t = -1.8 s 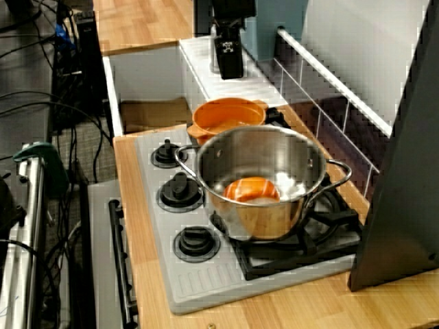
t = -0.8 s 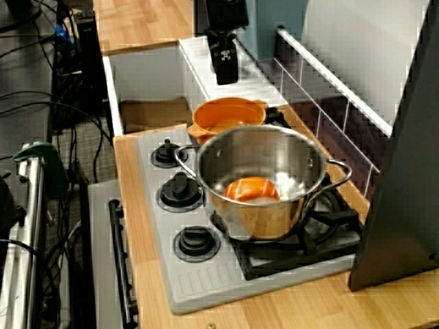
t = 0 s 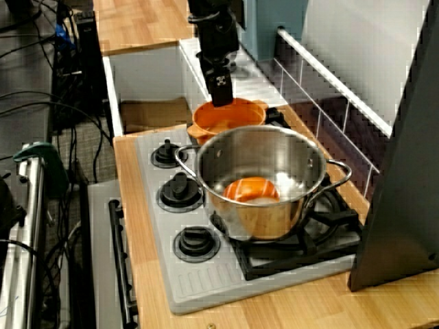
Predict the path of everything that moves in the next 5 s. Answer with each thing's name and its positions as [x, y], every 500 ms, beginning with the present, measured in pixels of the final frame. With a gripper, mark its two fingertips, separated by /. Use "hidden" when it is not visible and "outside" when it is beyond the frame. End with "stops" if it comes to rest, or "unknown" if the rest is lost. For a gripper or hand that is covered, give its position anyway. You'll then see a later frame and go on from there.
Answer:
orange plastic pot: [228, 123] [229, 122] [230, 121] [230, 121] [226, 118] [224, 108] [235, 66] [232, 77] [225, 75] [223, 68] [231, 64]
black robot gripper: [223, 105]/[219, 93] [225, 105]/[220, 92] [228, 105]/[221, 92] [225, 111]/[221, 100] [221, 112]/[219, 107] [220, 102]/[218, 96] [228, 61]/[226, 56] [227, 67]/[225, 63] [222, 63]/[221, 58] [222, 54]/[220, 50] [228, 49]/[226, 45]

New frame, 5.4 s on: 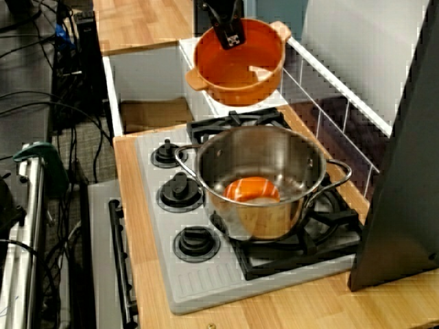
orange plastic pot: [239, 62] [250, 58] [262, 51] [261, 59] [260, 66] [259, 62] [257, 50] [261, 46] [260, 51] [253, 70] [240, 80]
black robot gripper: [235, 46]/[232, 43] [245, 43]/[242, 40] [257, 38]/[253, 36] [255, 48]/[252, 46] [254, 58]/[251, 55] [253, 52]/[250, 49] [251, 36]/[248, 34] [254, 35]/[251, 31] [253, 42]/[251, 37] [247, 62]/[245, 57] [236, 72]/[234, 67]

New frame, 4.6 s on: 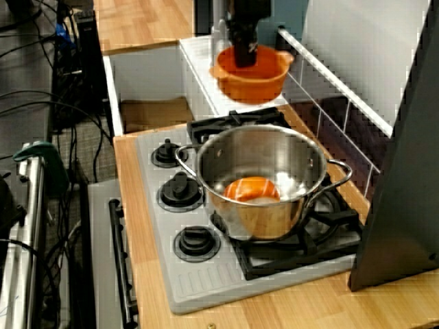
orange plastic pot: [252, 74] [237, 81] [225, 87] [224, 99] [224, 110] [225, 118] stops
black robot gripper: [246, 66]/[244, 61] [233, 73]/[232, 68] [223, 78]/[222, 73] [222, 91]/[221, 86] [224, 100]/[221, 94] [227, 103]/[224, 97] [236, 86]/[231, 76] [235, 70]/[235, 64] [225, 64]/[229, 58] [210, 72]/[218, 63] [201, 91]/[213, 78]

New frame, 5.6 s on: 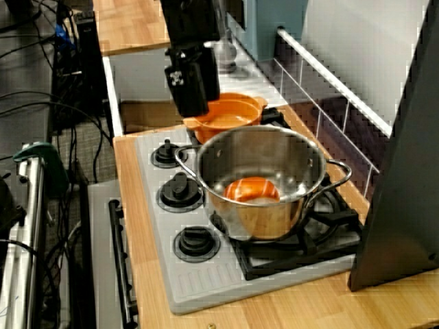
toy salmon sushi: [252, 193] [252, 193] [252, 193] [252, 193] [252, 193] [251, 193] [250, 193] [250, 193] [250, 185] [253, 168] [250, 126]
black robot gripper: [193, 114]/[209, 99] [201, 140]/[215, 122] [224, 152]/[233, 134] [245, 168]/[249, 146] [255, 173]/[253, 151] [256, 184]/[253, 162] [256, 195]/[252, 173] [257, 206]/[252, 184] [266, 199]/[259, 181] [276, 185]/[267, 167] [276, 140]/[265, 125]

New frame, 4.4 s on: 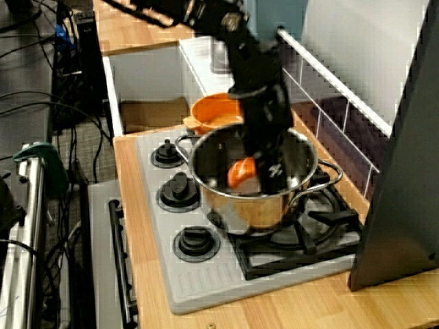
toy salmon sushi: [252, 174] [253, 138] [239, 78] [214, 59] [207, 52] [209, 47] [210, 58] [210, 73] [211, 92] [217, 115] [221, 120]
black robot gripper: [274, 191]/[265, 173] [278, 152]/[268, 136] [264, 90]/[254, 77] [237, 69]/[228, 59] [229, 61]/[221, 52] [232, 55]/[223, 47] [233, 66]/[224, 58] [232, 82]/[223, 73] [231, 101]/[223, 92] [234, 117]/[224, 107] [233, 121]/[220, 109]

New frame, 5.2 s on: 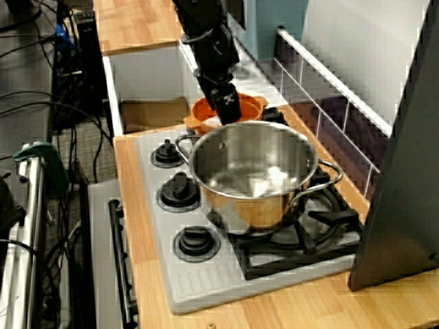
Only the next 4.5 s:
black robot gripper: [232, 122]/[217, 108] [221, 105]/[206, 94] [207, 86]/[191, 77] [198, 80]/[182, 71] [189, 80]/[173, 71] [204, 89]/[188, 78] [213, 98]/[197, 86] [215, 103]/[199, 90] [214, 107]/[199, 93] [213, 109]/[199, 95]

